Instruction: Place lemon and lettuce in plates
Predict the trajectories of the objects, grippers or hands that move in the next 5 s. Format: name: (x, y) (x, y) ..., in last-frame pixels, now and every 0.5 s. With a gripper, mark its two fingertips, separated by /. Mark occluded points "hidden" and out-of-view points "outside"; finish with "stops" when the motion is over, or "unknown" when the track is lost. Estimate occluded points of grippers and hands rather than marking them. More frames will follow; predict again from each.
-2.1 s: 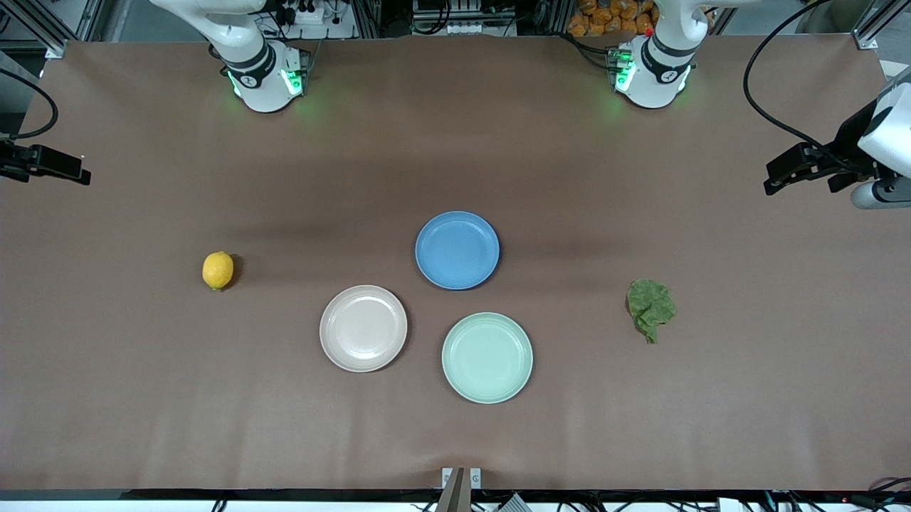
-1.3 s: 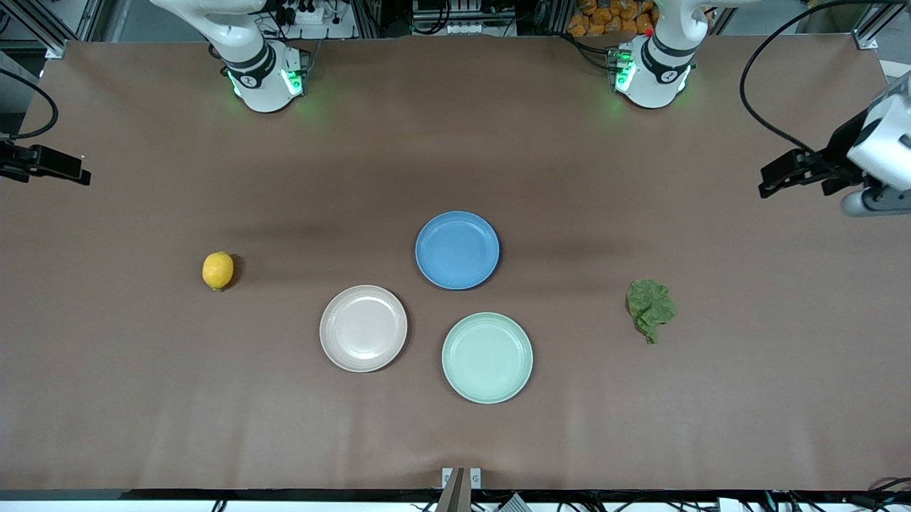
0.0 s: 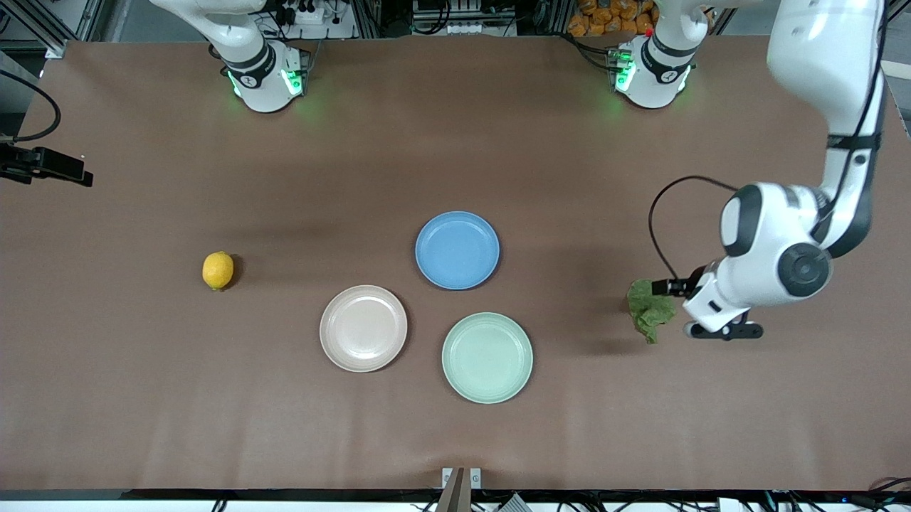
green lettuce leaf: (651, 309) (651, 309) (651, 309) (651, 309) (651, 309) (648, 309) (637, 307) (628, 304) (620, 301) (609, 300) (590, 298)
robot's left gripper: (659, 291)/(700, 290) (648, 308)/(687, 308) (643, 312)/(681, 311) (639, 316)/(672, 314) (641, 317)/(653, 316) (647, 318)/(648, 318) (635, 316)/(636, 315) (621, 311)/(622, 311) (614, 311)/(614, 311) (602, 311)/(603, 310) (584, 307)/(585, 307)
robot's right gripper: (34, 178)/(90, 180) (42, 185)/(97, 187) (59, 202)/(111, 203) (106, 234)/(152, 234) (145, 247)/(187, 247) (174, 257)/(213, 257) (193, 268)/(230, 267) (199, 270)/(235, 270) (206, 272)/(241, 272) (209, 272)/(242, 272) (214, 272)/(237, 272)

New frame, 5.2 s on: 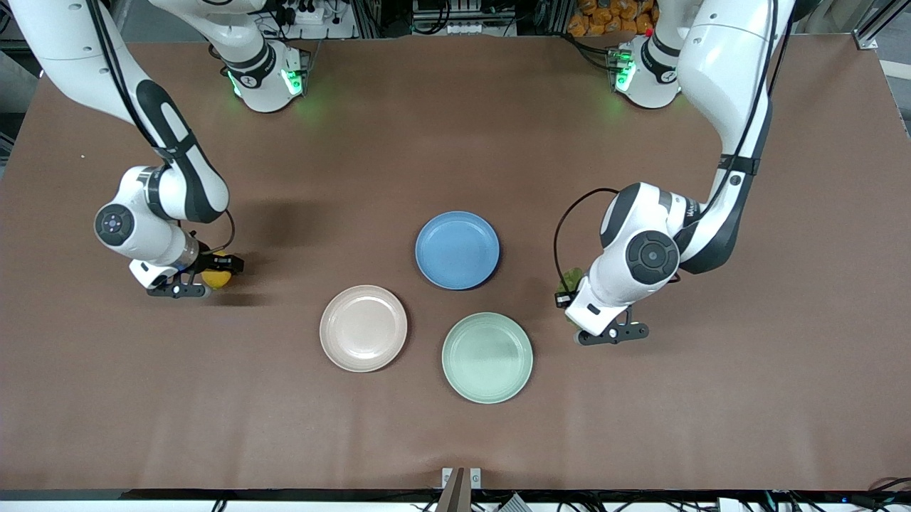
yellow lemon: (216, 270) (240, 293) (263, 317) (304, 329) (333, 329) (354, 326) stops
green lettuce leaf: (581, 297) (565, 303) (549, 309) (518, 328) (491, 338) (488, 360) stops
robot's left gripper: (574, 306)/(575, 306) (559, 303)/(560, 303) (545, 311)/(546, 310) (517, 331)/(518, 331) (490, 340)/(496, 339) (475, 349)/(506, 347) (476, 353)/(511, 350) (473, 352)/(510, 350) (496, 342)/(534, 338) (532, 335)/(574, 333) (587, 330)/(631, 332)
robot's right gripper: (212, 271)/(235, 271) (215, 290)/(239, 288) (250, 317)/(274, 315) (300, 328)/(324, 328) (331, 327)/(355, 327) (348, 326)/(372, 327) (336, 323)/(372, 325) (303, 315)/(342, 319) (257, 310)/(297, 317) (202, 314)/(244, 318) (142, 304)/(186, 307)

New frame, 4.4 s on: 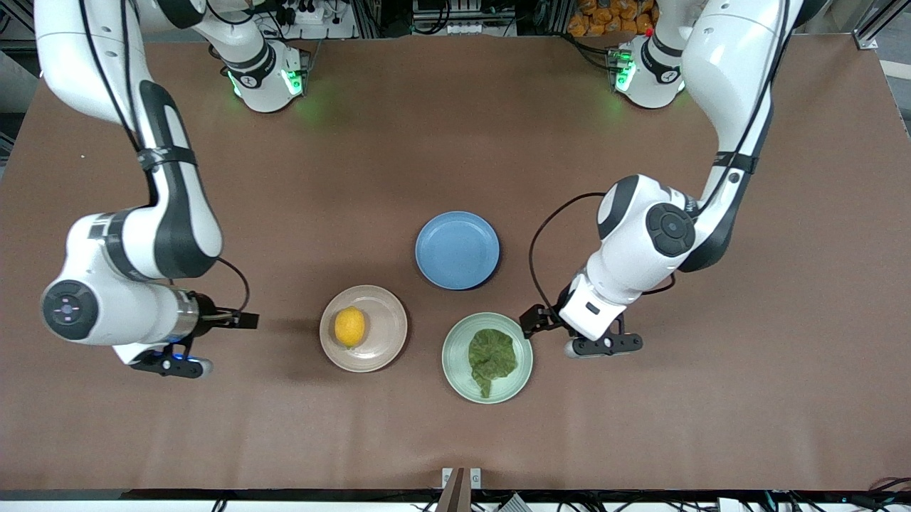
robot's left gripper: (524, 336)/(565, 333) (576, 331)/(619, 333) (616, 320)/(660, 324) (653, 303)/(698, 305) (694, 275)/(742, 275) (714, 247)/(766, 247) (734, 217)/(791, 216) (753, 209)/(812, 207) (760, 200)/(821, 198) (756, 191)/(817, 190) (744, 188)/(806, 188)
robot's right gripper: (214, 314)/(256, 320) (149, 308)/(192, 311) (87, 279)/(136, 279) (54, 236)/(105, 236) (26, 192)/(82, 192) (12, 189)/(69, 191) outside/(45, 190) outside/(46, 190) (5, 193)/(62, 192) (22, 195)/(80, 194) (23, 194)/(80, 194)

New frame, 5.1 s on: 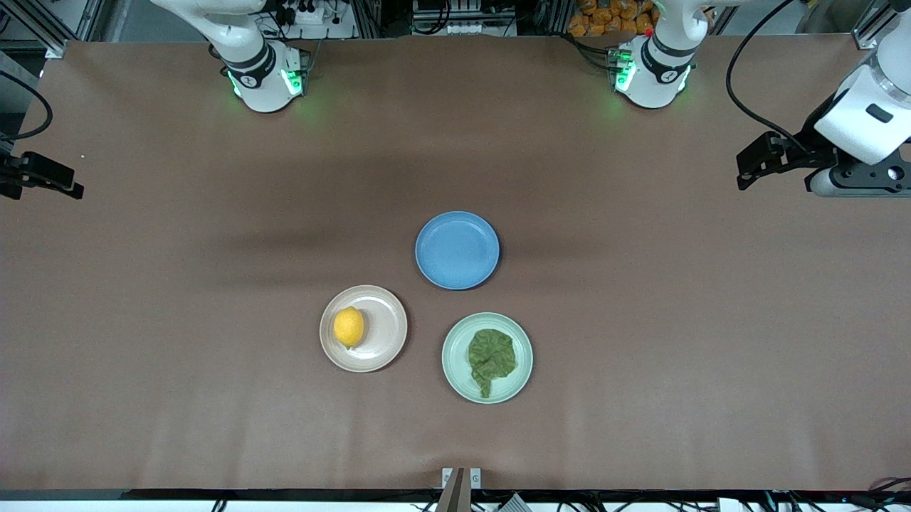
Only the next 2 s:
robot's left gripper: (741, 186)/(803, 186) (756, 174)/(819, 173) (779, 174)/(845, 170) stops

